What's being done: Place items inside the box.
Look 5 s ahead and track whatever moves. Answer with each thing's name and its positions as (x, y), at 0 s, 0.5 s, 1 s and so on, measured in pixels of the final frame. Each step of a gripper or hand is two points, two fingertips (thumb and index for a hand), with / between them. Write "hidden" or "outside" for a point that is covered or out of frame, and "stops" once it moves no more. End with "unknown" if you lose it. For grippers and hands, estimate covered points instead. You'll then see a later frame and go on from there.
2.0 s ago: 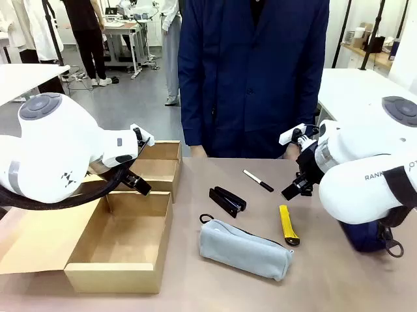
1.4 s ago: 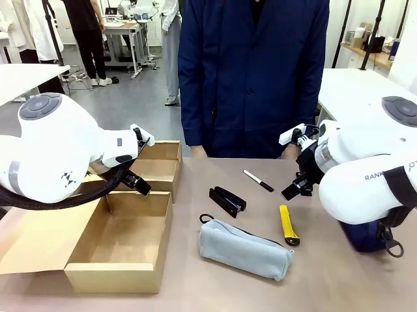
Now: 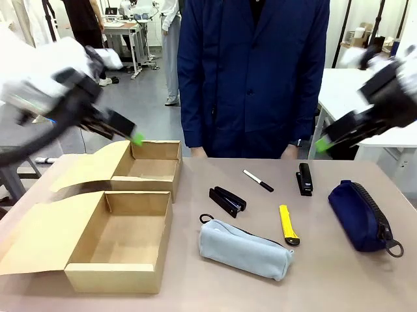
navy blue pencil case: (362, 216) (362, 216) (362, 216) (362, 216) (362, 216) (362, 216) (362, 211) (292, 148) (251, 138) (248, 131) (192, 133)
hand on the left: (207, 165)/(202, 174) (207, 165)/(202, 174) (207, 165)/(202, 174) (207, 165)/(202, 174) (206, 165)/(200, 173) (205, 164)/(200, 172) (205, 163)/(200, 172) (209, 151)/(207, 157) (247, 119)/(242, 135) (232, 111)/(234, 125) (182, 110)/(171, 122)
hand on the right: (280, 163)/(284, 172) (279, 163)/(283, 172) (279, 163)/(283, 172) (279, 163)/(283, 172) (279, 143)/(276, 151) (334, 191)/(358, 198) (362, 199)/(381, 207) (295, 135)/(304, 136) (255, 122)/(246, 126) (245, 118)/(237, 117) (257, 119)/(251, 123)
robot's left gripper: (140, 139)/(115, 134) outside outside outside stops
robot's right gripper: (350, 142)/(322, 144) outside outside outside outside outside outside outside outside (371, 209)/(359, 195) (332, 230)/(318, 226)

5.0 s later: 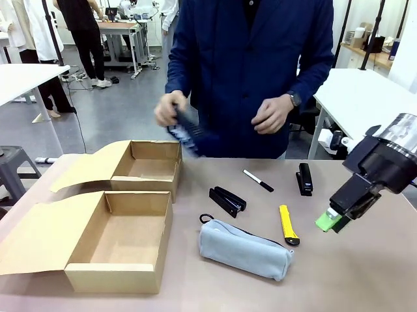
navy blue pencil case: (192, 133) (153, 150) (145, 165) stops
hand on the left: (182, 110)/(171, 122) (154, 137)/(139, 139) (150, 157)/(132, 159) (153, 160)/(131, 166) (177, 149)/(166, 152) outside outside outside outside (197, 163)/(191, 171) (205, 161)/(201, 169)
hand on the right: (257, 119)/(251, 123) (268, 142)/(268, 151) (285, 161)/(289, 170) (283, 162)/(288, 171) (278, 162)/(282, 171) outside outside outside outside outside (295, 162)/(303, 172)
robot's right gripper: (332, 230)/(318, 226) (288, 242)/(253, 236) (255, 209)/(218, 212) (277, 201)/(237, 200) (273, 198)/(234, 199) (256, 206)/(227, 219) (258, 230)/(259, 254) (250, 232)/(253, 257) (245, 227)/(242, 253) (240, 238)/(236, 259) (238, 249)/(237, 253)

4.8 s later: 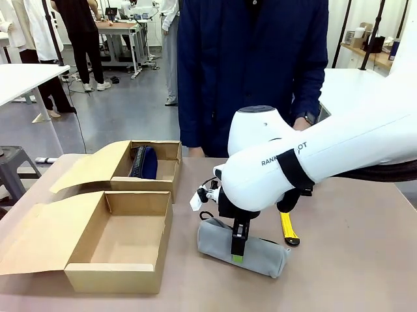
light blue pencil case: (242, 247) (242, 250) (246, 237) (253, 222) (201, 219) (149, 216) (106, 216) (108, 218) (111, 239) (115, 240) (120, 240)
black stapler: (304, 179) (304, 179) hidden hidden hidden hidden (166, 169) stops
hand on the left: (205, 163)/(199, 172) (207, 157)/(203, 165) (212, 154)/(207, 158) (244, 112)/(239, 127) (211, 134)/(205, 145) (177, 156)/(170, 162) (170, 166)/(162, 175) (168, 155)/(162, 163) outside outside outside
hand on the right: (289, 146)/(292, 156) (303, 187)/(319, 197) outside outside outside (287, 161)/(291, 170) (272, 163)/(277, 171) outside outside outside outside
robot's right gripper: (238, 249)/(237, 252) (238, 247)/(236, 256) (240, 242)/(239, 243) (248, 221)/(247, 222) (219, 214)/(217, 214) (152, 200)/(151, 199) (110, 204)/(109, 204) (109, 207)/(108, 207) (115, 232)/(113, 232) (124, 230)/(122, 230) (136, 230)/(102, 232)

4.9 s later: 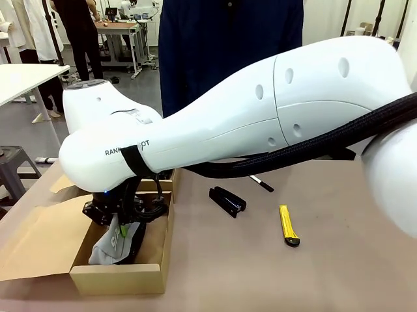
white marker with black cap: (259, 181) (259, 181) (259, 181) (259, 181) (259, 181) (240, 178) (194, 172) (158, 167) (157, 168) stops
hand on the left: outside outside outside outside outside (249, 174)/(242, 182) (203, 163)/(196, 171) (168, 155)/(162, 163) (180, 158)/(174, 166) (192, 161)/(186, 170) (190, 163)/(185, 172)
hand on the right: outside outside (267, 162)/(272, 172) (271, 162)/(275, 172) (275, 162)/(280, 172) (277, 162)/(282, 172) (276, 162)/(280, 172) (274, 162)/(279, 172) (269, 162)/(274, 172) (265, 162)/(269, 172) (262, 162)/(267, 172)
robot's right gripper: (133, 231)/(107, 232) (137, 227)/(101, 229) (135, 210)/(92, 209) (150, 211)/(99, 216) (185, 134)/(135, 111) (357, 116)/(347, 57) outside (395, 213)/(394, 171) (401, 209)/(403, 167) stops

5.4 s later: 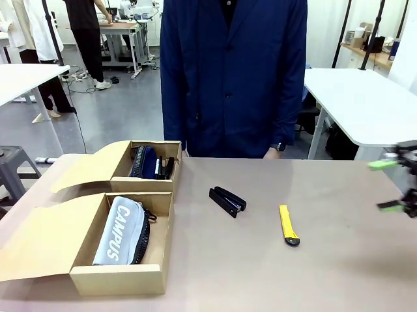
yellow utility knife: (288, 226) (288, 226) (288, 226) (288, 226) (284, 207) (257, 159) (227, 129) (185, 133) (128, 152) (128, 159) (129, 167)
hand on the left: (190, 163)/(184, 172) (190, 163)/(184, 172) (199, 163)/(193, 172) (198, 162)/(193, 171) (202, 159)/(197, 165) (224, 142)/(218, 151) (229, 123)/(226, 137) (189, 131)/(183, 141) (134, 151)/(120, 154) (140, 154)/(121, 161) (146, 156)/(123, 168)
hand on the right: (262, 163)/(267, 172) (244, 145)/(242, 151) (263, 183)/(270, 196) (274, 211)/(281, 227) (276, 205)/(278, 222) (256, 156)/(255, 168) (241, 125)/(237, 138) outside outside outside outside
robot's right gripper: (380, 207)/(373, 168) (295, 190)/(264, 170) (334, 201)/(302, 176) outside outside outside (403, 197)/(368, 167) (282, 187)/(247, 173) (285, 188)/(249, 174) (246, 188)/(215, 186) (239, 185)/(210, 181)

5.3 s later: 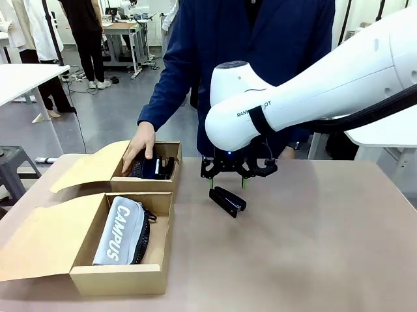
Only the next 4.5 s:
black stapler: (227, 201) (227, 201) (227, 201) (227, 202) (228, 202) (226, 195) (241, 193) (263, 216) (246, 214) (308, 225)
cardboard box with lid: (128, 170) (128, 170) (128, 170) (128, 170) (128, 170) (128, 170) (128, 170) (128, 170) (125, 166) (143, 158)
hand on the left: (149, 158)/(124, 172) (178, 125)/(171, 138) (192, 154)/(187, 157) (190, 163)/(184, 171) outside outside (186, 160)/(180, 168) (132, 142)/(132, 154) (113, 118)/(116, 135) (128, 80)/(128, 101)
hand on the right: (278, 163)/(282, 172) (276, 163)/(281, 172) (271, 162)/(276, 172) (265, 162)/(270, 172) (266, 162)/(270, 172) (266, 162)/(271, 171) outside (130, 144)/(121, 156) (90, 151)/(87, 177) (119, 106)/(100, 133)
robot's right gripper: (241, 187)/(212, 186) (241, 190)/(218, 200) (240, 200)/(217, 209) (231, 207)/(226, 209) (234, 205)/(224, 209) (232, 201)/(223, 205) (246, 197)/(228, 197) (270, 219)/(250, 220) (254, 215)/(234, 217) (323, 239)/(300, 231)

